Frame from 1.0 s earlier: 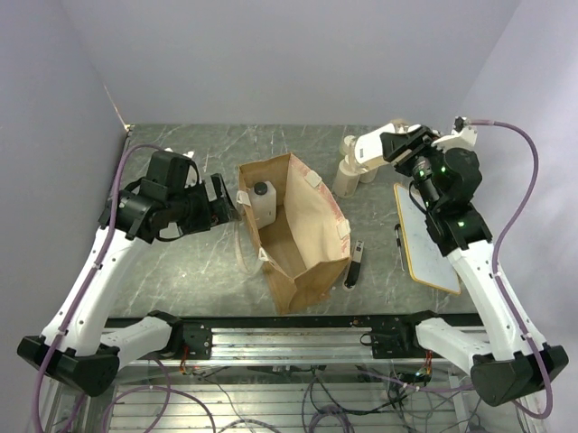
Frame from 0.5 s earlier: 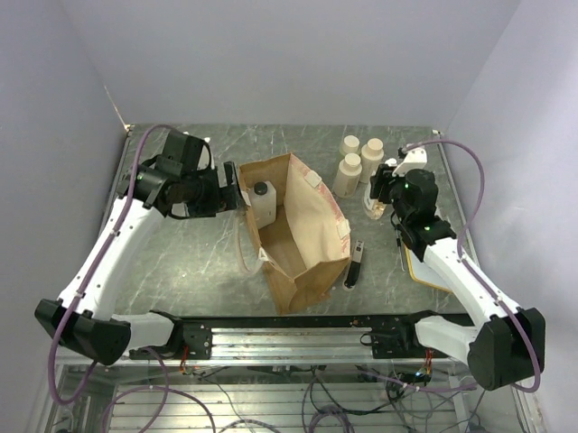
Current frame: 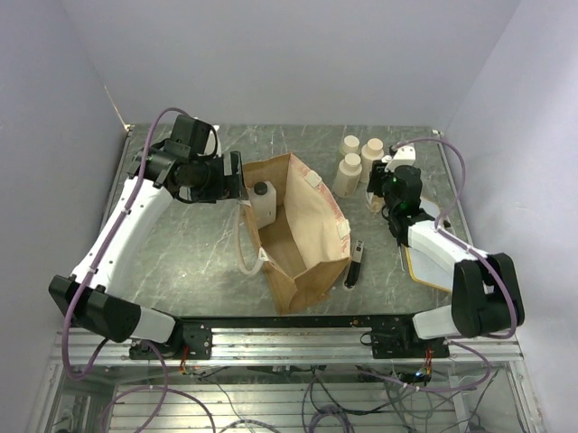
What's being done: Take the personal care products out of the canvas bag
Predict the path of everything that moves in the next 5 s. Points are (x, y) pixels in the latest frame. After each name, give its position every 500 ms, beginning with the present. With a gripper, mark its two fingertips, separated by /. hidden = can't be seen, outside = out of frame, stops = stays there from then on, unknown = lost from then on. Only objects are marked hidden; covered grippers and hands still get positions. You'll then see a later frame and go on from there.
robot's left gripper: (216, 200)/(247, 197) (210, 191)/(241, 188) (208, 188)/(239, 186) (205, 195)/(237, 190) (219, 222)/(246, 210) (231, 228)/(256, 215) (227, 229)/(254, 216) (206, 197)/(238, 189) (193, 195)/(226, 189) (193, 195)/(225, 189) (191, 202)/(223, 194)
robot's right gripper: (373, 172)/(390, 172) (366, 168)/(381, 167) (365, 164)/(381, 163) (370, 144)/(398, 143) (371, 159)/(399, 157) (296, 189)/(313, 159) (273, 203)/(270, 168) (267, 209)/(259, 178) (264, 215)/(256, 189) (263, 214)/(259, 200) (267, 215)/(266, 201)

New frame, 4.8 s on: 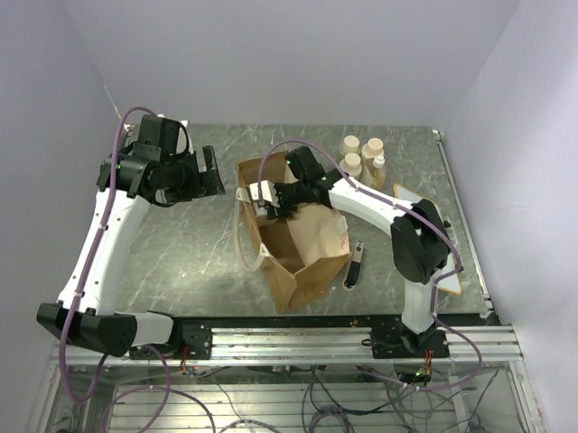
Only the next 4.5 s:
white bottle with black cap: (265, 202) (263, 187) (285, 181) (356, 164) (362, 194) (358, 194) stops
robot's left gripper: (191, 197)/(224, 191) (193, 217)/(224, 207) (195, 236)/(223, 222) (200, 227)/(228, 211) (203, 219)/(230, 203) (206, 211)/(234, 195) (205, 211)/(233, 196) (201, 214)/(230, 199) (196, 205)/(226, 193) (171, 159)/(205, 149)
robot's right gripper: (266, 217)/(263, 203) (264, 191)/(271, 179) (290, 177)/(300, 178) (367, 155)/(383, 157) (361, 195)/(376, 194) (358, 193)/(372, 193) (354, 190)/(367, 191) (345, 180)/(373, 182) (366, 160)/(401, 168) (446, 146)/(487, 165)

